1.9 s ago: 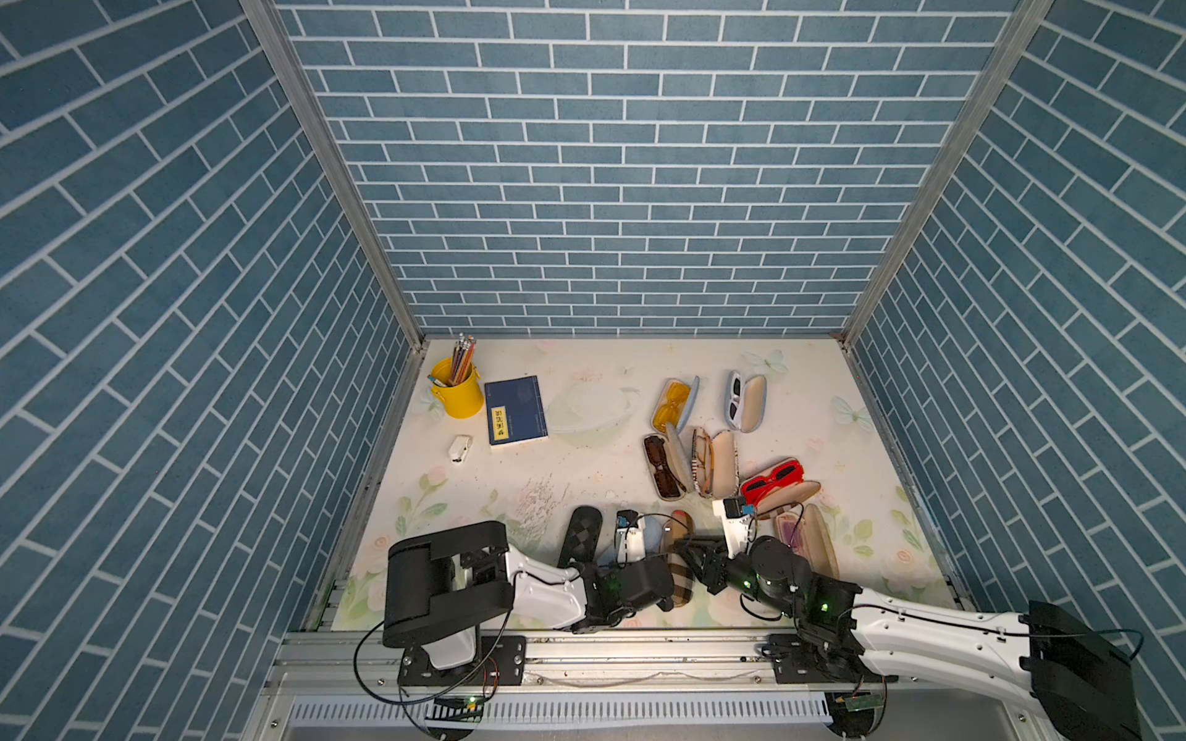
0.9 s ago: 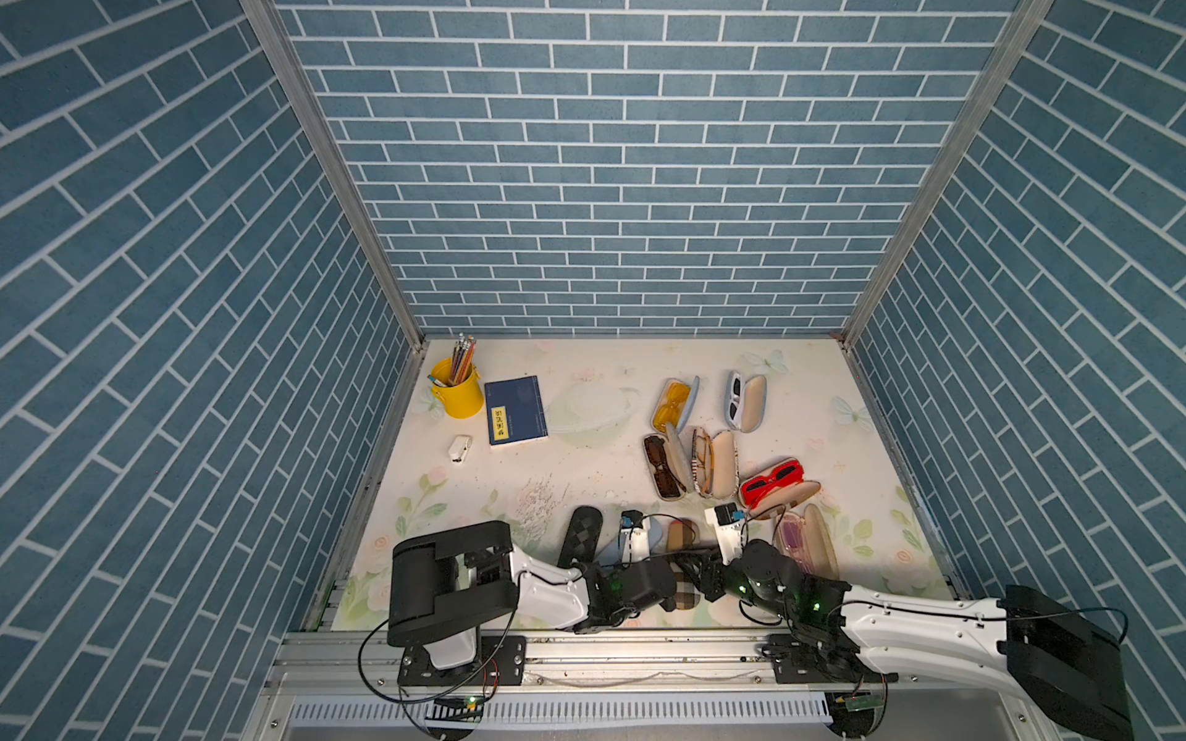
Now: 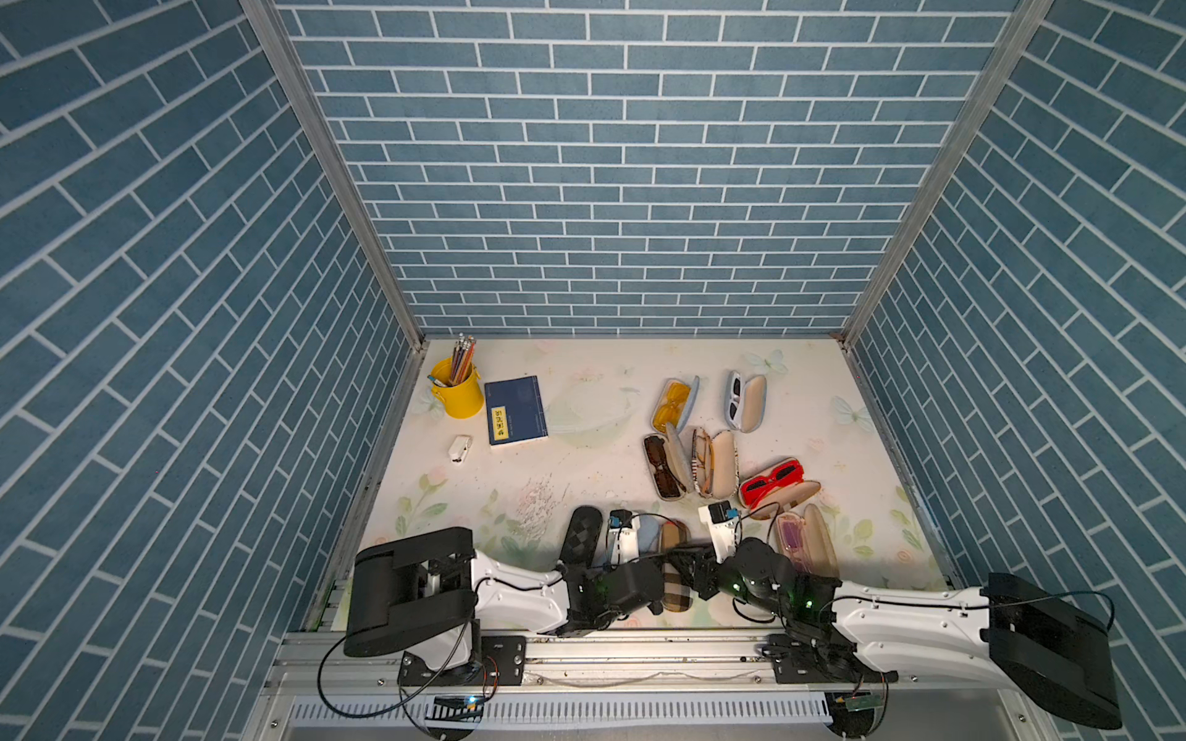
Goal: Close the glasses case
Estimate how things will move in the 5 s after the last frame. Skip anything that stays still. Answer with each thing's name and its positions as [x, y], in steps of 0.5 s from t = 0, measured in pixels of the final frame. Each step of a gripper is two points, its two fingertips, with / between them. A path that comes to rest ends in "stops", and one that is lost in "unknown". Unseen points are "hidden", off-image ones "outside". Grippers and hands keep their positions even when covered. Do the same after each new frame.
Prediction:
brown plaid glasses case: [674, 565] [658, 565] [649, 566] stops
tan case with pink glasses: [806, 543] [806, 543] [806, 543] [806, 543] [806, 543] [808, 543] [810, 543] [806, 544] [801, 545] [792, 545] [782, 545]
robot's left gripper: [656, 561]/[662, 560] [635, 558]/[652, 557] [636, 550]/[654, 548] [644, 545]/[670, 545] [694, 561]/[723, 566] [693, 560]/[720, 562] [687, 557]/[713, 559] [689, 551]/[715, 553] [682, 542]/[709, 545] [672, 536]/[699, 540] [663, 537]/[690, 541]
robot's right gripper: [669, 554]/[678, 551] [659, 546]/[669, 542] [658, 552]/[670, 549] [688, 537]/[706, 534] [735, 526]/[768, 532] [746, 531]/[779, 539] [757, 524]/[788, 535] [763, 532]/[795, 543] [763, 534]/[786, 542] [760, 538]/[780, 544] [750, 539]/[764, 542]

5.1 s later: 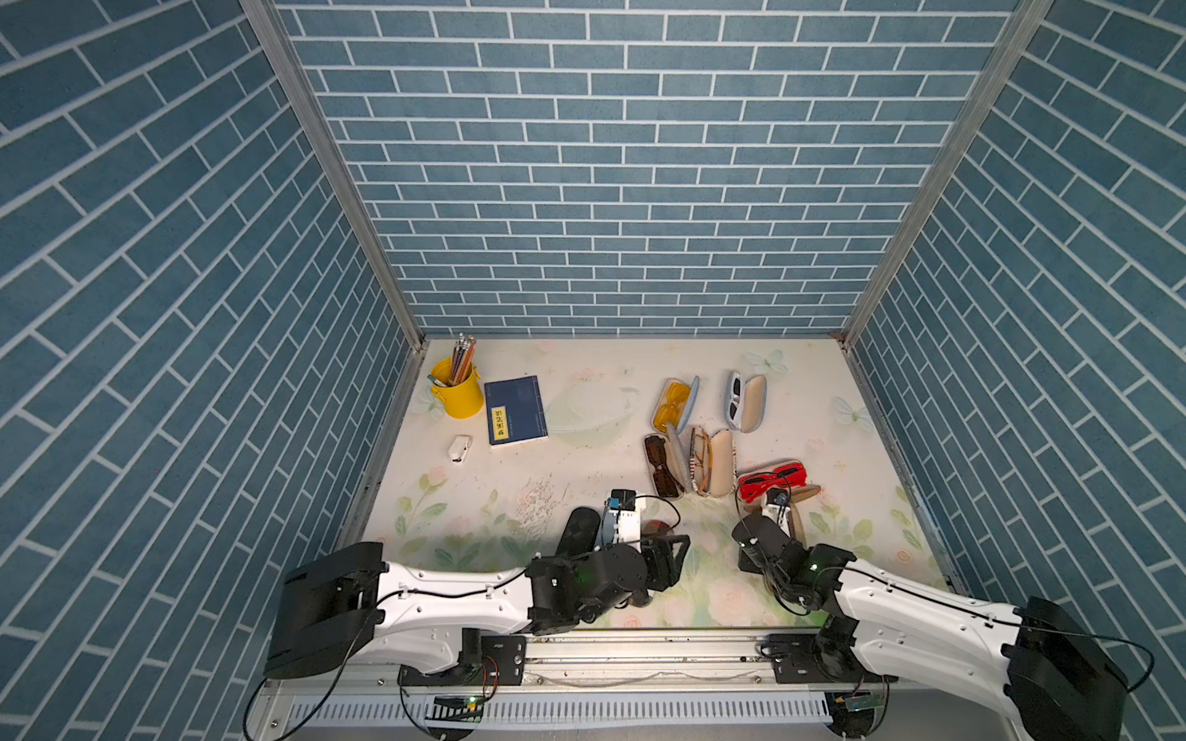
tan case with pink glasses: [780, 545] [743, 544] [711, 542] [691, 541] [692, 539] [696, 541] [700, 543] [700, 543] [700, 544] [704, 548] [707, 553]
robot's left gripper: [661, 538]/[689, 541] [652, 540]/[680, 543] [640, 540]/[666, 542] [628, 541]/[654, 543] [641, 546]/[668, 549] [654, 545]/[682, 549] [694, 537]/[717, 540] [670, 554]/[692, 557] [667, 550]/[685, 553] [676, 547]/[688, 549] [682, 553]/[690, 554]
robot's right gripper: [747, 540]/[759, 543] [715, 545]/[726, 545] [680, 544]/[690, 544] [665, 542]/[675, 542] [659, 533]/[674, 534] [668, 533]/[685, 533] [710, 521]/[729, 522] [723, 517]/[742, 520] [722, 521]/[742, 523] stops

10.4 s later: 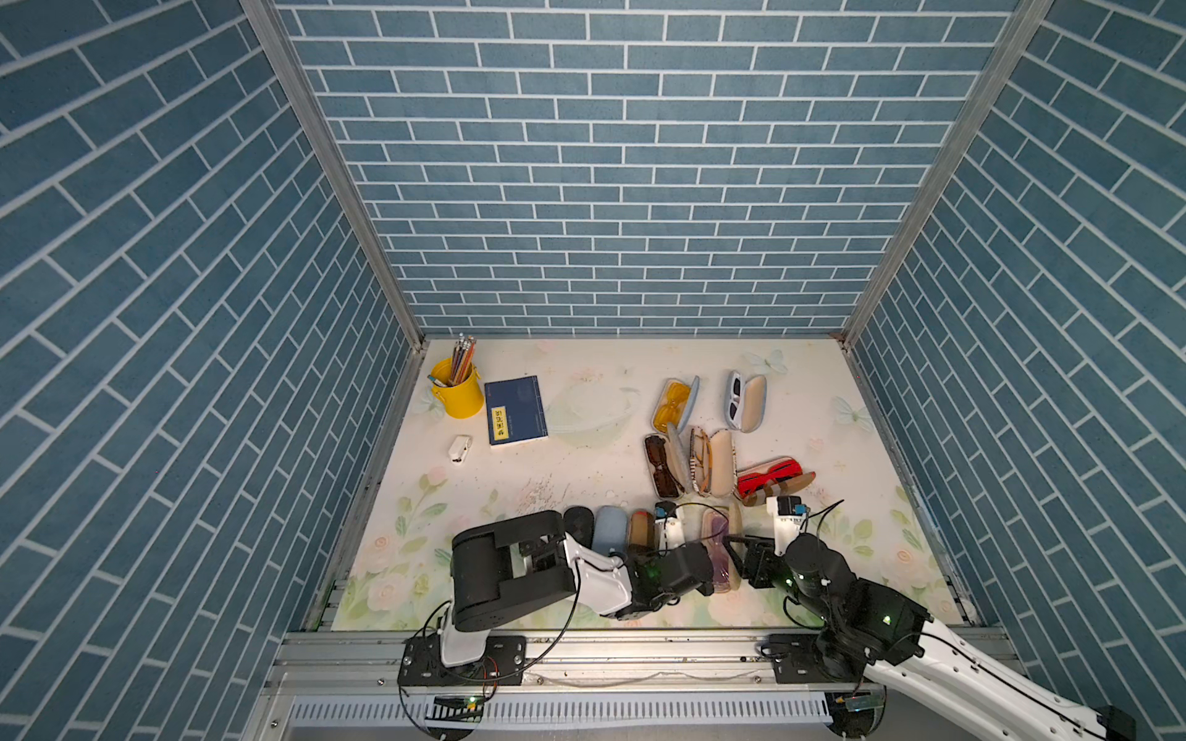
tan case with pink glasses: [713, 546] [708, 545] [704, 545] [701, 547] [698, 548] [695, 547] [693, 546] [691, 542] [685, 551] [679, 560] [673, 562]
robot's left gripper: [700, 553]/[703, 553] [694, 554]/[697, 553] [686, 553]/[694, 552] [678, 555]/[690, 554] [672, 557]/[683, 556] [674, 557]/[681, 557] [676, 557]/[682, 556] [681, 554]/[683, 554] [664, 556]/[677, 556] [659, 545]/[685, 544] [645, 547]/[671, 546]
robot's right gripper: [726, 541]/[745, 541] [727, 537]/[746, 537] [728, 540]/[746, 541] [726, 544]/[745, 544] [726, 544]/[745, 544] [717, 548]/[731, 547] [710, 548]/[722, 548] [700, 541]/[714, 541] [690, 545]/[707, 545] [681, 549]/[699, 547] [674, 560]/[688, 559]

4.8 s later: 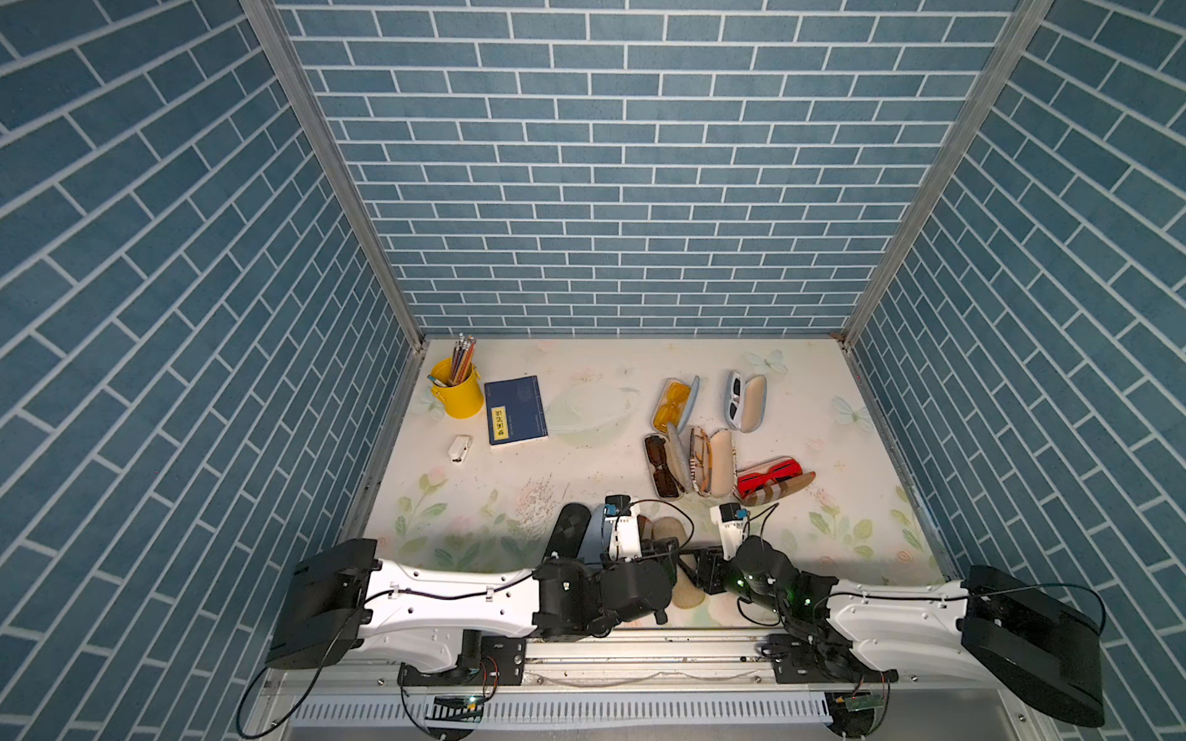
robot's left gripper: [650, 544]/[677, 543] [641, 545]/[668, 544] [635, 545]/[669, 545] [643, 534]/[676, 535] [675, 552]/[706, 558] [676, 553]/[704, 557] [647, 547]/[676, 550] [644, 545]/[673, 547] [635, 539]/[665, 540] [623, 538]/[654, 539] [619, 538]/[650, 538]
robot's right gripper: [676, 556]/[691, 554] [669, 555]/[681, 557] [669, 535]/[678, 538] [710, 513]/[730, 517] [691, 475]/[713, 473] [680, 477]/[700, 473] [677, 476]/[695, 472] [680, 470]/[691, 467] [681, 469]/[688, 467] [688, 462]/[694, 460] [703, 458]/[707, 457]

